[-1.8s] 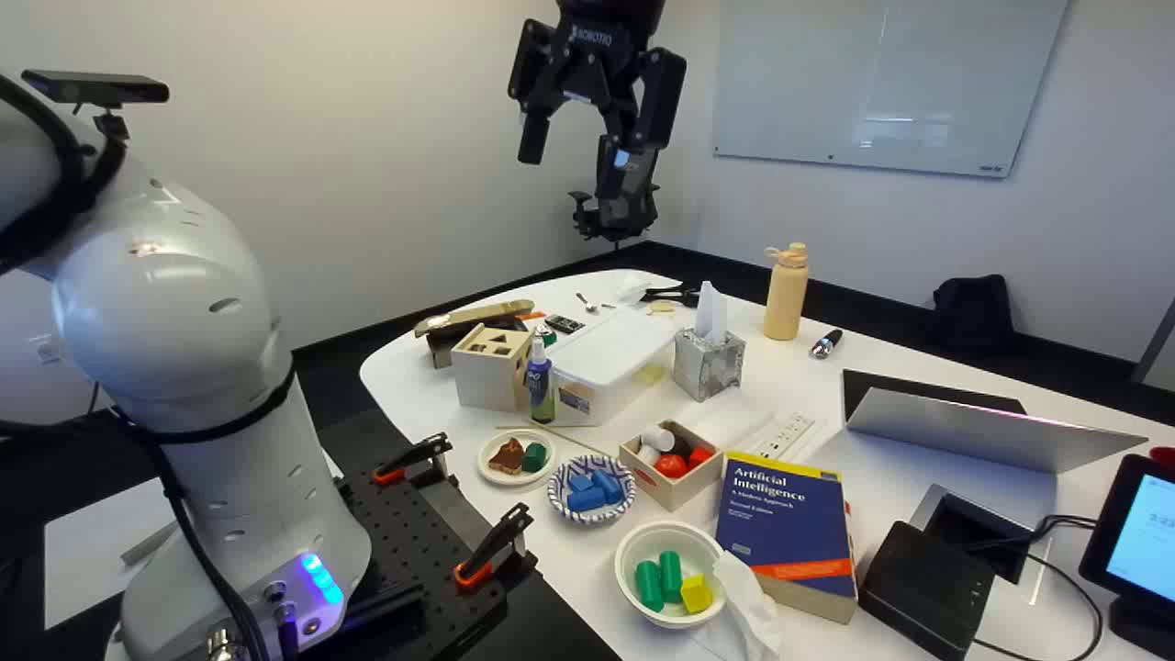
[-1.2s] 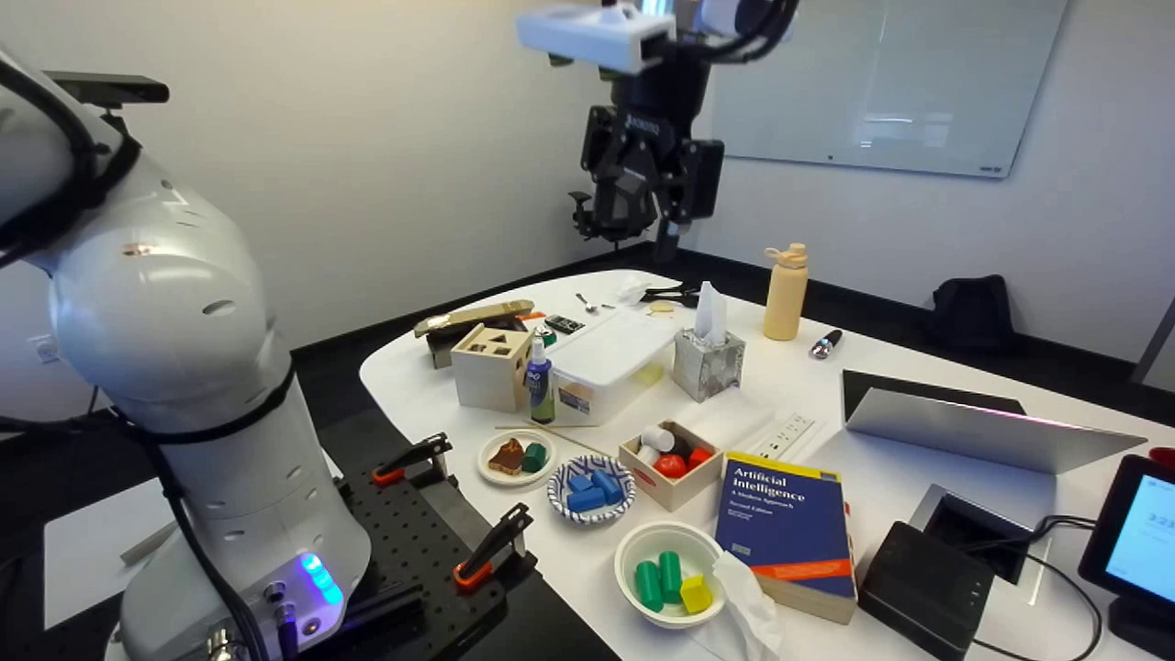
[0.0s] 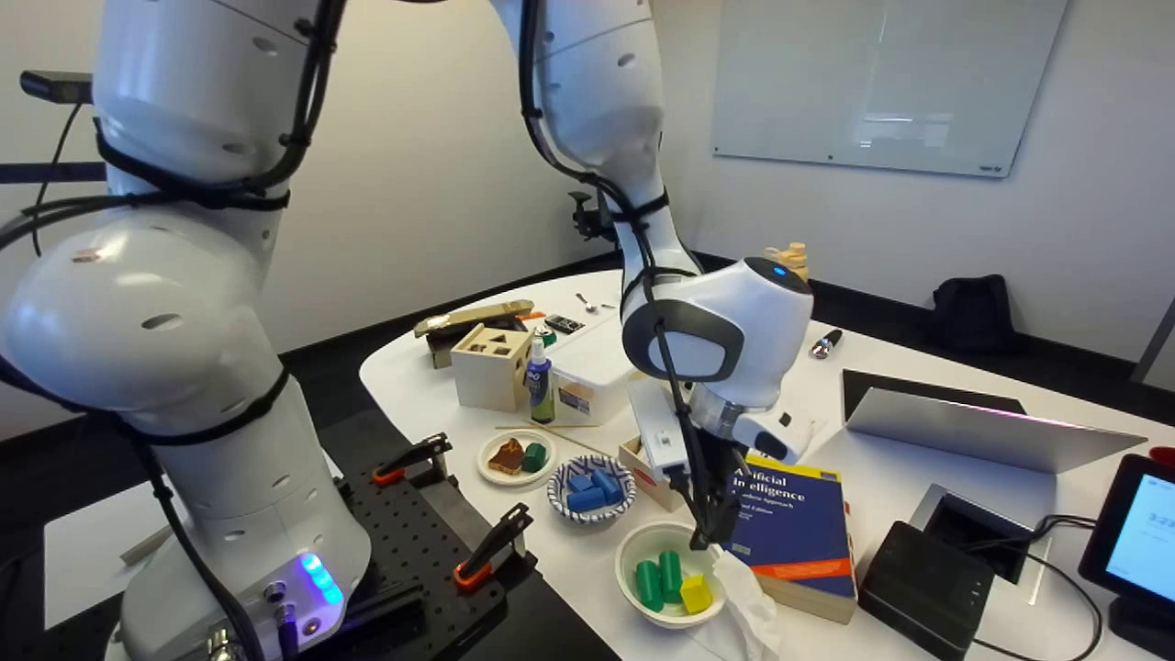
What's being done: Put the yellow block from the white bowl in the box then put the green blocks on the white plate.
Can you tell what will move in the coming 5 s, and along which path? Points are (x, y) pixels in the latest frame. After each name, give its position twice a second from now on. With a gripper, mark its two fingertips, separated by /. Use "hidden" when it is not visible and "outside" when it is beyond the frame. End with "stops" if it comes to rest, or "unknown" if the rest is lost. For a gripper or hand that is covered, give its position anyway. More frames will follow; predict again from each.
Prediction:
yellow block: (696, 593) (696, 593) (696, 593) (696, 593) (705, 596) (703, 592) (701, 589) (703, 582) (702, 550) (693, 488) (685, 426)
gripper: (698, 543)/(677, 488) (710, 599)/(691, 539) (701, 604)/(686, 546) (689, 604)/(682, 569) (679, 590)/(679, 588) (688, 600)/(683, 579) (713, 612)/(699, 566) (709, 609)/(698, 578) (716, 574)/(704, 545) (705, 454)/(692, 432) (693, 440)/(680, 419)

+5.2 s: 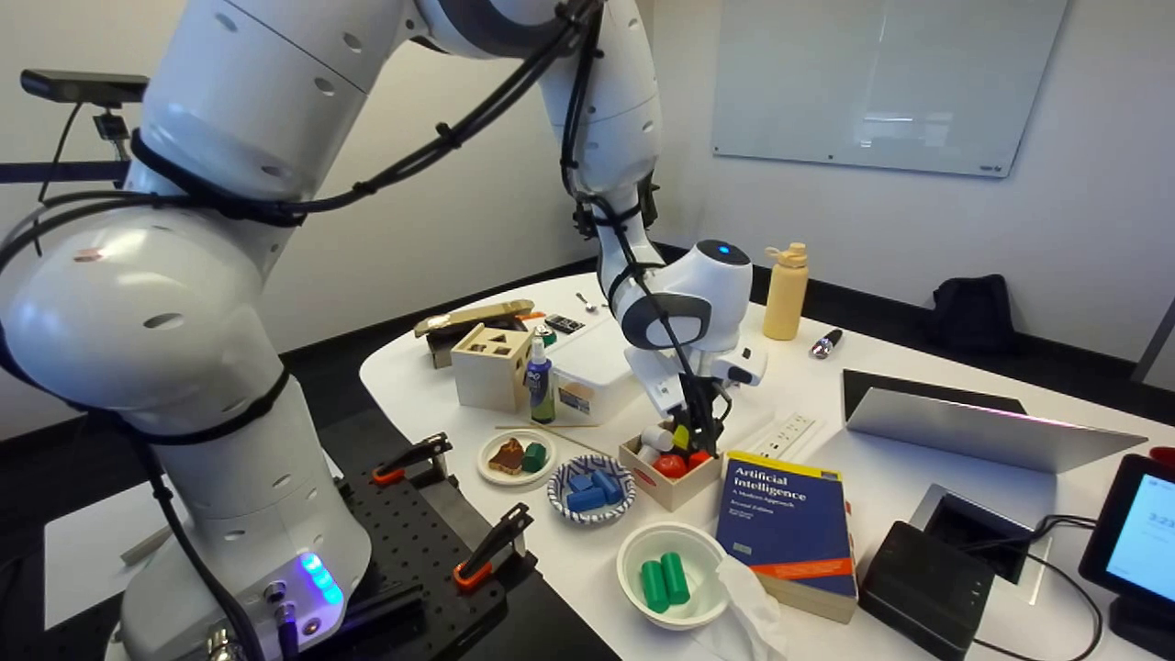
yellow block: (687, 437) (692, 457) (696, 459) hidden hidden (696, 459) stops
gripper: (694, 451)/(680, 430) (710, 466)/(688, 429) (726, 508)/(705, 456) (684, 558)/(670, 500) (680, 581)/(667, 523) (690, 599)/(677, 540) (679, 608)/(668, 548) (677, 607)/(666, 547) (674, 601)/(662, 544) (679, 604)/(666, 547) (675, 601)/(666, 560)

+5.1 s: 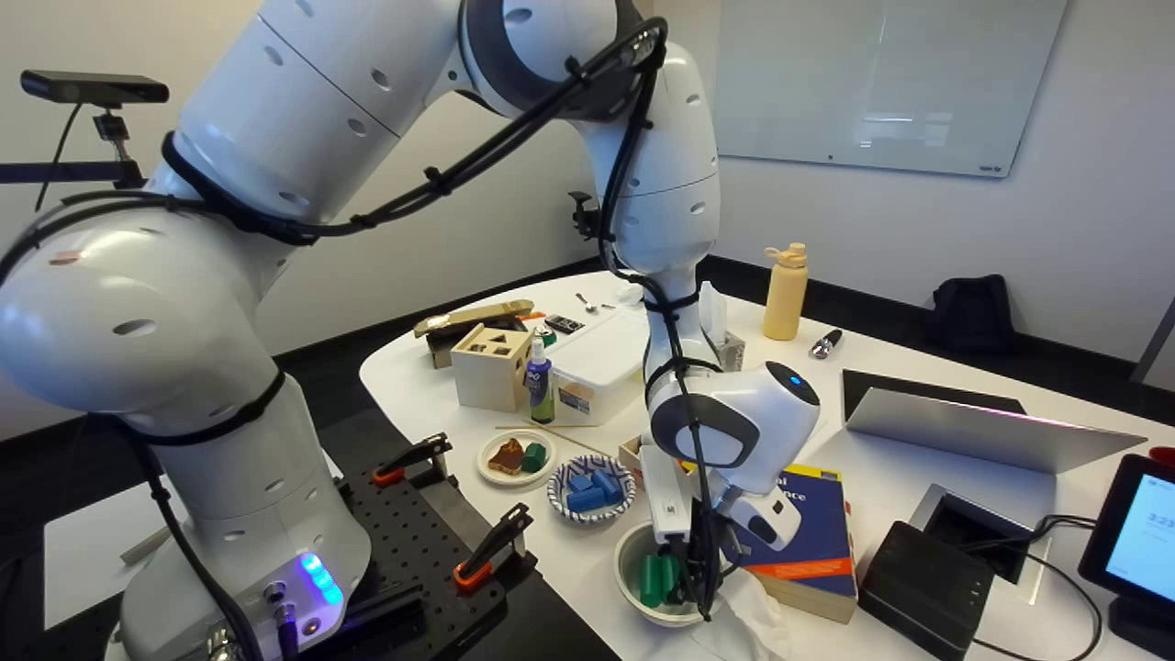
green cylinder block: (670, 577) (632, 525) (594, 473) (561, 431) (549, 431) (536, 430) (525, 435) stops
gripper: (676, 601)/(666, 560) (684, 587)/(671, 547) (635, 509)/(619, 476) (565, 441)/(542, 418) (537, 440)/(512, 424) (542, 439)/(515, 428) (543, 441)/(514, 433) (542, 444)/(507, 434) (558, 448)/(520, 428) (639, 459)/(607, 424) (688, 532)/(664, 486)

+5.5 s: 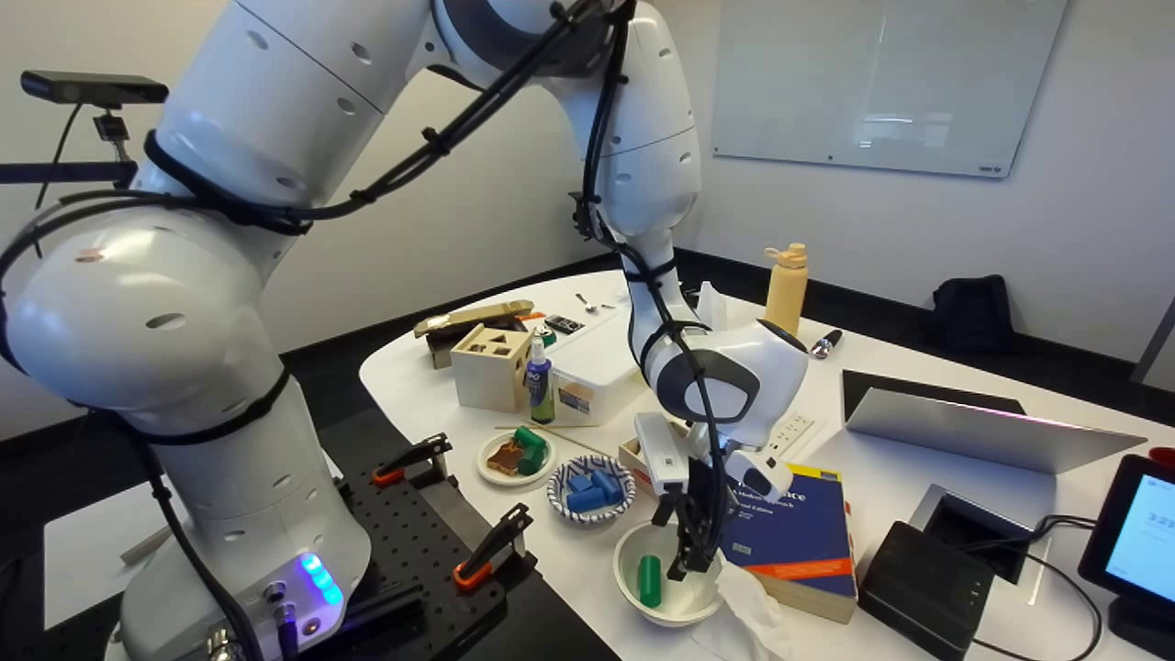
green cylinder block: (650, 580) (650, 580) (650, 580) (657, 571) (665, 562) (635, 492) (557, 444) (522, 427) (505, 450) (500, 460) (497, 464)
gripper: (676, 576)/(660, 526) (666, 599)/(654, 546) (663, 606)/(652, 553) (663, 600)/(655, 563) (678, 582)/(668, 546) (656, 505)/(638, 477) (571, 447)/(550, 428) (540, 428)/(519, 412) (521, 453)/(500, 436) (521, 465)/(499, 447) (530, 465)/(501, 438)

